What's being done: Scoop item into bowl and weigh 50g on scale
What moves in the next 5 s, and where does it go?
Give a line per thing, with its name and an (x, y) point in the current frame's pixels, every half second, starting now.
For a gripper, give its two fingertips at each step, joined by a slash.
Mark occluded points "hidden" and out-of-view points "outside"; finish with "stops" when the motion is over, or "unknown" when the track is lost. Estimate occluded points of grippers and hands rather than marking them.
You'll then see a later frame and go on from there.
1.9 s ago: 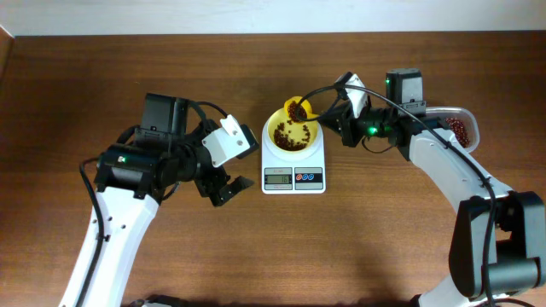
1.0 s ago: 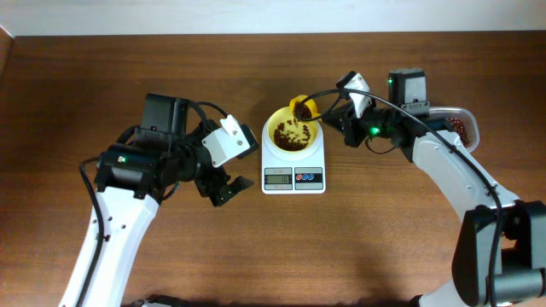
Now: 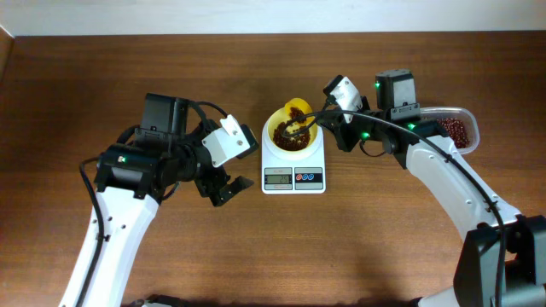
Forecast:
yellow measuring scoop: (300, 112) (300, 111) (298, 113) (297, 113) (300, 105) (315, 102) (384, 116) (452, 130) (450, 137) (454, 131) (447, 121)
robot's right gripper: (318, 120)/(318, 120) (317, 120)/(317, 120) (316, 123)/(316, 122) (312, 124)/(312, 124) (313, 121)/(313, 121) (351, 96)/(351, 96) (463, 141)/(464, 141) (449, 144)/(449, 144) (457, 145)/(457, 145) (472, 143)/(473, 143) (465, 132)/(465, 133)

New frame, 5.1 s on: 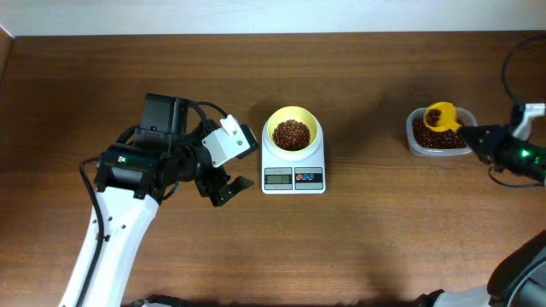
yellow measuring scoop: (444, 119) (357, 103) (313, 110) (300, 112) (301, 111) (299, 113) stops
robot's right gripper: (457, 130)/(457, 130) (377, 113)/(377, 113) (327, 119)/(327, 119) (321, 118)/(321, 118) (315, 120)/(316, 120) (312, 124)/(313, 124) (314, 123)/(314, 123) (313, 127)/(313, 127) stops

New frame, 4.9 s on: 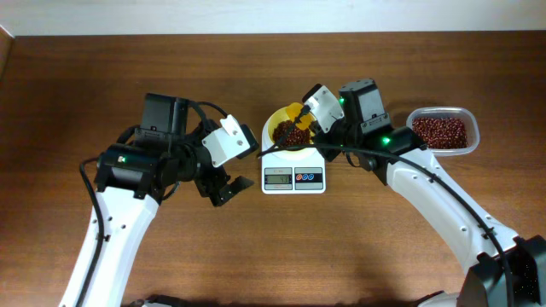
yellow measuring scoop: (300, 116) (298, 118) (301, 113) (384, 97) hidden hidden (428, 134) (373, 127) (318, 120) (298, 121) (300, 111)
robot's right gripper: (312, 127)/(312, 127) (310, 128)/(310, 128) (313, 126)/(313, 125) (357, 102)/(357, 101) (448, 141)/(449, 141) (436, 144)/(436, 144) (466, 145)/(466, 145) (420, 126)/(420, 126) (327, 115)/(327, 115) (308, 128)/(308, 128) (313, 121)/(313, 120)

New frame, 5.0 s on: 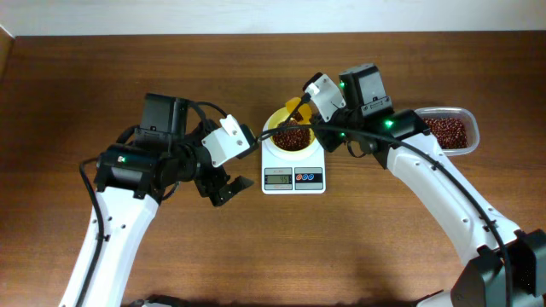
yellow measuring scoop: (300, 111) (305, 113) (305, 113) (302, 116) (300, 114) (343, 97) (401, 105) (437, 132) (431, 134) (434, 132) (409, 119)
robot's right gripper: (313, 121)/(313, 120) (316, 123)/(316, 122) (317, 123)/(317, 122) (312, 124)/(312, 124) (316, 120)/(316, 120) (327, 104)/(327, 104) (439, 125)/(439, 125) (444, 138)/(445, 138) (444, 140)/(445, 140) (444, 137)/(444, 137) (444, 122)/(444, 122)

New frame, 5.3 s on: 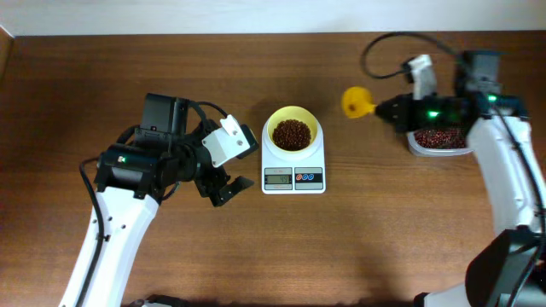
yellow measuring scoop: (359, 103) (340, 108) (321, 112) (307, 109) (326, 76) (385, 56) (426, 82) (468, 107) (486, 143) (425, 192) (402, 195)
robot's right gripper: (376, 110)/(376, 110) (311, 126)/(312, 126) (313, 124)/(313, 124) (317, 122)/(317, 122) (334, 75)/(334, 75) (402, 84)/(402, 84) (440, 120)/(441, 120) (445, 85)/(445, 85) (496, 151)/(496, 151) (437, 196)/(437, 196) (409, 201)/(414, 207)

